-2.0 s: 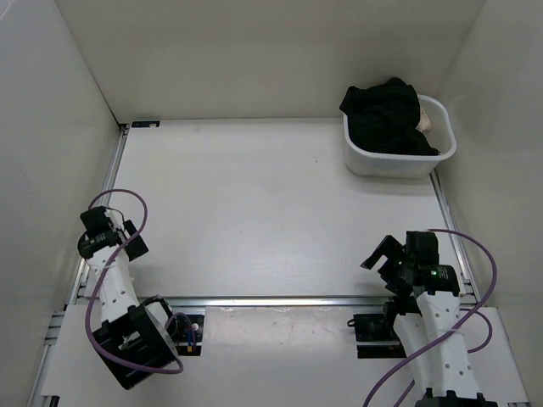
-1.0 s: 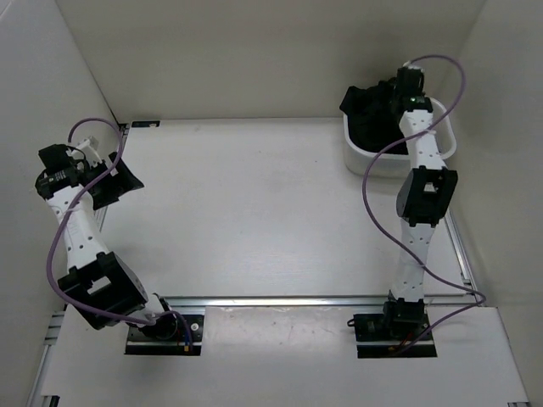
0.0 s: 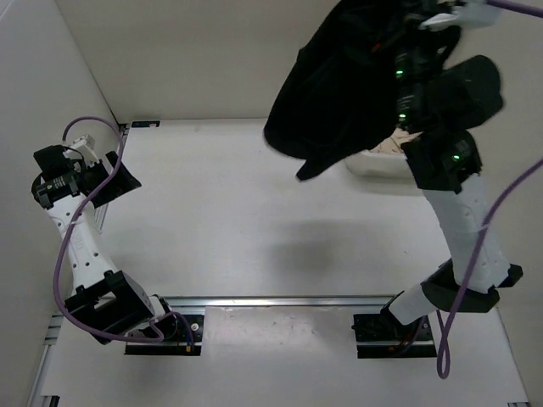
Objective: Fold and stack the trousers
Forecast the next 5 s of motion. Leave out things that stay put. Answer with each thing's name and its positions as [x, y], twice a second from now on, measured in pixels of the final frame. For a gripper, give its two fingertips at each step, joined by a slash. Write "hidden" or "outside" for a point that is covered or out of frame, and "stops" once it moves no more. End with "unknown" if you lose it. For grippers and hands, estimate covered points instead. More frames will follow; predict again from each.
black trousers: [341, 93] [255, 195] [236, 211] [235, 212] [240, 196] [238, 199] [236, 197] [239, 198] [250, 208] [244, 216] [245, 200]
robot's left gripper: [115, 196]/[139, 183] [108, 196]/[134, 183] [216, 212]/[239, 220] [211, 234]/[228, 242] [189, 235]/[213, 242] [190, 246]/[208, 250] [189, 242]/[189, 242] [142, 234]/[142, 234] [135, 254]/[155, 247] [156, 256]/[180, 250] [171, 254]/[171, 254]
robot's right gripper: outside [211, 179]/[231, 158] [305, 175]/[331, 178] [296, 222]/[297, 222] [295, 78]/[297, 79] [283, 184]/[307, 193] [271, 205]/[293, 212] [315, 193]/[315, 193] [311, 183]/[338, 184] [301, 229]/[324, 241] [311, 219]/[311, 219]

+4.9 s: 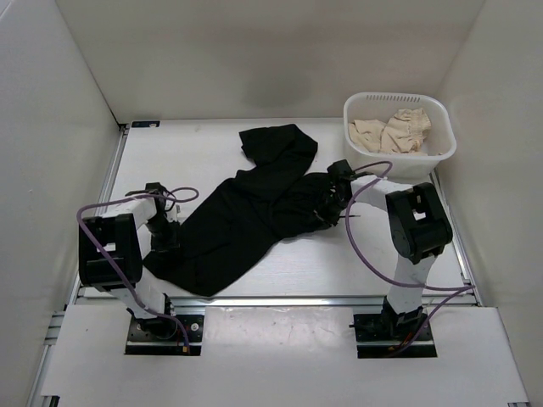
black trousers: [244, 216] [246, 162] [258, 199] [261, 208] [263, 207] [279, 203] [277, 201] [288, 214] [293, 218] stops
robot's left gripper: [173, 262]/[179, 261] [110, 163]/[110, 163] [112, 265]/[135, 253] [153, 254]/[180, 250] [173, 257]/[173, 257] [117, 184]/[117, 184] [75, 169]/[75, 169] [90, 224]/[92, 223] [78, 262]/[99, 245] [101, 239]/[123, 227] [131, 257]/[151, 249]
robot's right gripper: [305, 226]/[310, 230] [342, 164]/[342, 164] [362, 242]/[362, 242] [363, 242]/[363, 242] [366, 242]/[366, 242] [391, 245]/[391, 245] [412, 230]/[412, 230] [396, 266]/[396, 266] [397, 258]/[403, 267] [396, 257]/[403, 269] [412, 250]/[412, 250]

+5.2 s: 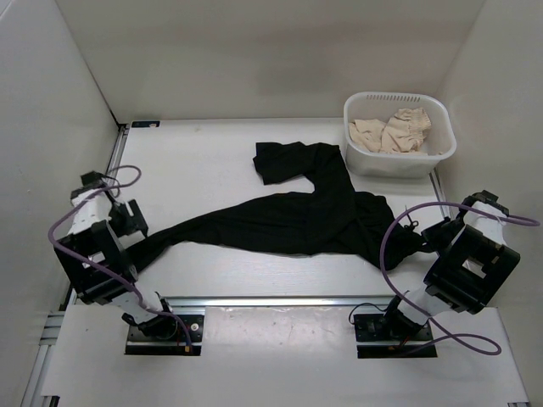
black trousers: [295, 215] [294, 216] [273, 204] [270, 212] [277, 231] [272, 239] [267, 248] [266, 248] [265, 242] [267, 216] [265, 220]
robot's left gripper: [121, 249]/[145, 237] [104, 273]/[126, 256] [100, 235]/[100, 235] [78, 204]/[78, 204] [96, 277]/[96, 277] [87, 275]/[87, 275] [75, 283]/[97, 263] [118, 248]/[141, 239] [161, 250]/[162, 250] [174, 190]/[174, 190] [154, 178]/[177, 175]
robot's right gripper: [413, 249]/[413, 249] [413, 250]/[413, 250] [420, 225]/[420, 225] [434, 224]/[434, 224] [436, 268]/[436, 268] [420, 253]/[437, 273] [385, 229]/[408, 241] [326, 199]/[350, 202] [337, 199]/[337, 199] [327, 141]/[327, 141] [232, 226]/[249, 203]

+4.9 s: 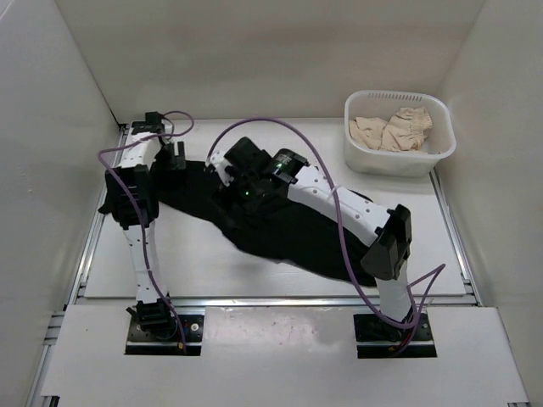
robot's left gripper: [160, 177]/[182, 175] [221, 146]/[245, 152] [274, 183]/[288, 191] [251, 162]/[251, 162] [132, 219]/[147, 215] [99, 228]/[122, 218] [134, 222]/[155, 216] [133, 212]/[133, 212] [122, 257]/[133, 251] [82, 253]/[101, 239] [106, 220]/[129, 210]
robot's right gripper: [230, 221]/[247, 199] [365, 206]/[395, 219] [377, 268]/[398, 291] [386, 272]/[386, 272] [391, 270]/[391, 270] [392, 268]/[392, 268] [392, 268]/[392, 268] [404, 240]/[404, 240] [405, 254]/[405, 254] stops

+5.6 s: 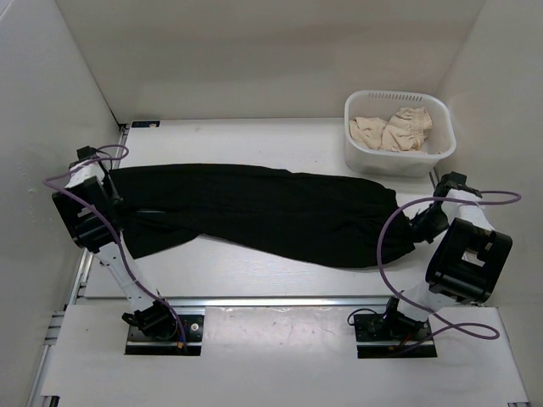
black trousers: [259, 212] [263, 219] [268, 227] [273, 235] stops
robot's left gripper: [113, 216]/[113, 216] [87, 170]/[87, 170] [119, 282]/[119, 282] [92, 295]/[104, 282] [91, 256]/[104, 246] [114, 262]/[123, 257] [112, 238]/[126, 232] [91, 258]/[112, 246] [93, 287]/[112, 274] [83, 207]/[102, 198] [103, 251]/[126, 244]
robot's right gripper: [409, 242]/[409, 242] [418, 232]/[418, 232] [421, 253]/[421, 253] [428, 258]/[428, 258] [426, 249]/[438, 264] [409, 230]/[428, 239] [385, 258]/[402, 266] [404, 254]/[424, 271] [414, 273]/[431, 292] [421, 227]/[437, 247] [398, 254]/[414, 273]

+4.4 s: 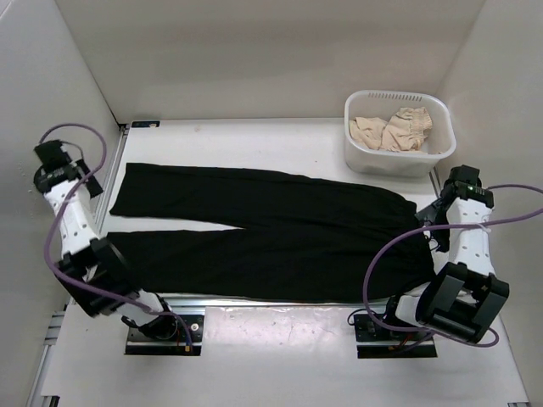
robot's left gripper: [71, 207]/[93, 196] [104, 254]/[127, 247] [98, 240]/[121, 229] [114, 234]/[114, 234] [101, 226]/[101, 226] [90, 217]/[90, 217] [97, 234]/[110, 229] [92, 199]/[118, 190] [109, 206]/[131, 201] [108, 206]/[131, 200] [117, 165]/[140, 158]
robot's right gripper: [422, 229]/[439, 249] [399, 253]/[415, 272] [400, 253]/[416, 272] [401, 257]/[417, 276] [401, 258]/[418, 276] [401, 262]/[418, 280] [406, 261]/[426, 280] [422, 214]/[440, 236] [394, 210]/[409, 229] [398, 207]/[414, 225] [397, 195]/[412, 213]

